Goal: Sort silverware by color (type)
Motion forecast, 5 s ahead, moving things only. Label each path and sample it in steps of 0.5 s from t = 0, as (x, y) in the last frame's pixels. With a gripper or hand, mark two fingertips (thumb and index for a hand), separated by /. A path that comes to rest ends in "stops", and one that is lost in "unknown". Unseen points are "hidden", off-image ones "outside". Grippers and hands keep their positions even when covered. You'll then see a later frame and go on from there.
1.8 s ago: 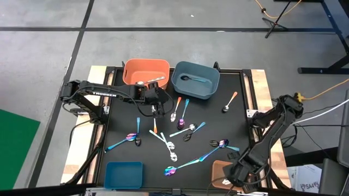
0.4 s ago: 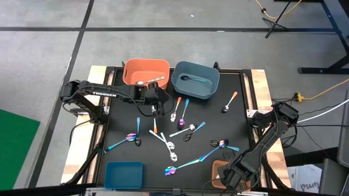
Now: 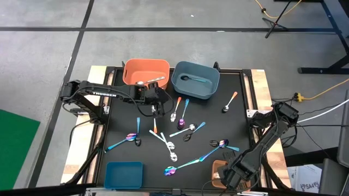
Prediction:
robot's right gripper: (231, 176)/(230, 172) (232, 176)/(230, 172) (233, 175)/(231, 171) (234, 173)/(232, 168) (220, 156)/(218, 152) (206, 135)/(204, 132) (206, 133)/(204, 129) (202, 130)/(200, 127) (196, 133)/(195, 129) (192, 135)/(191, 131) (193, 136)/(191, 132)

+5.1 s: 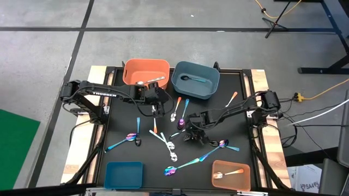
blue-handled dark spoon: (194, 132) (194, 132) (194, 131) (195, 130) (200, 121) (206, 100) (202, 72) (200, 74) (197, 79) (194, 81) (194, 82)
robot's right gripper: (193, 136)/(192, 133) (193, 136)/(192, 133) (192, 134)/(192, 134) (193, 133)/(193, 133) (194, 125)/(194, 125) (199, 102)/(199, 102) (196, 72)/(196, 72) (196, 73)/(196, 73) (192, 81)/(192, 81) stops

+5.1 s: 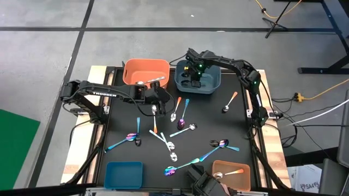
robot's left gripper: (167, 98)/(168, 101) (167, 100)/(169, 102) (166, 119)/(168, 120) (162, 138)/(165, 138) (166, 149)/(169, 149) (168, 152)/(171, 152) (169, 151)/(172, 152) (169, 152)/(172, 152) stops

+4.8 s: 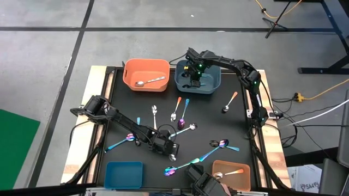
silver spoon: (171, 146) (172, 142) (170, 133) (168, 116) (160, 94) (149, 75) (140, 64) (142, 68) (145, 70) (147, 72) (149, 75)
robot's left gripper: (171, 151)/(171, 151) (173, 148)/(173, 148) (173, 139)/(173, 139) (169, 122)/(169, 122) (160, 98)/(160, 98) (150, 79)/(150, 79) (142, 68)/(142, 68) (142, 71)/(142, 71) (143, 78)/(143, 78) stops

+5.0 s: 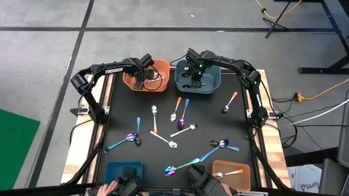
hand on the left: (140, 193)/(117, 181) (140, 193)/(117, 181) (140, 193)/(117, 180) (140, 193)/(117, 180) (140, 193)/(117, 179) (141, 193)/(118, 179) (141, 193)/(118, 178) (142, 193)/(119, 178) (145, 193)/(121, 180) (135, 195)/(119, 189) outside
hand on the right: (207, 194)/(221, 183) (206, 194)/(221, 183) (206, 194)/(221, 182) (205, 194)/(220, 182) (203, 193)/(219, 180) (203, 193)/(220, 180) (203, 193)/(220, 180) (204, 193)/(221, 180) (206, 194)/(223, 182) (215, 195)/(232, 188) outside
robot's left gripper: (143, 78)/(143, 78) (143, 78)/(143, 78) (144, 78)/(144, 78) (144, 78)/(144, 78) (144, 78)/(144, 78) (145, 77)/(145, 77) (146, 77)/(146, 78) (146, 76)/(146, 79) (147, 77)/(147, 79) (149, 74)/(149, 77) (153, 77)/(153, 79)
robot's right gripper: (192, 83)/(192, 81) (193, 82)/(193, 80) (194, 82)/(194, 80) (195, 82)/(195, 77) (197, 74)/(197, 69) (197, 71)/(198, 66) (198, 71)/(198, 66) (198, 71)/(198, 66) (200, 73)/(200, 68) (204, 73)/(205, 67) (204, 83)/(204, 77)

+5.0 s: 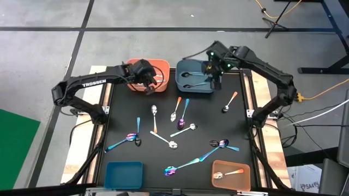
blue-handled dark spoon: (138, 132) (138, 132) (138, 132) (138, 132) (138, 132) (138, 132) (138, 132) (138, 132) (139, 132) (148, 128) (163, 120)
robot's left gripper: (153, 77)/(153, 79) (156, 88)/(157, 90) (145, 107)/(146, 109) (139, 115)/(141, 116) (137, 121)/(139, 122) (137, 126)/(139, 127) (137, 129)/(139, 130) (137, 132)/(139, 133) (140, 132)/(140, 132) (150, 128)/(150, 128) (162, 123)/(163, 123)
robot's right gripper: (204, 83)/(204, 77) (199, 99)/(197, 92) (199, 104)/(196, 97) (199, 104)/(196, 97) (199, 103)/(196, 97) (199, 104)/(196, 97) (199, 104)/(196, 97) (199, 104)/(196, 97) (201, 104)/(199, 98) (202, 112)/(199, 106) (197, 116)/(193, 110)

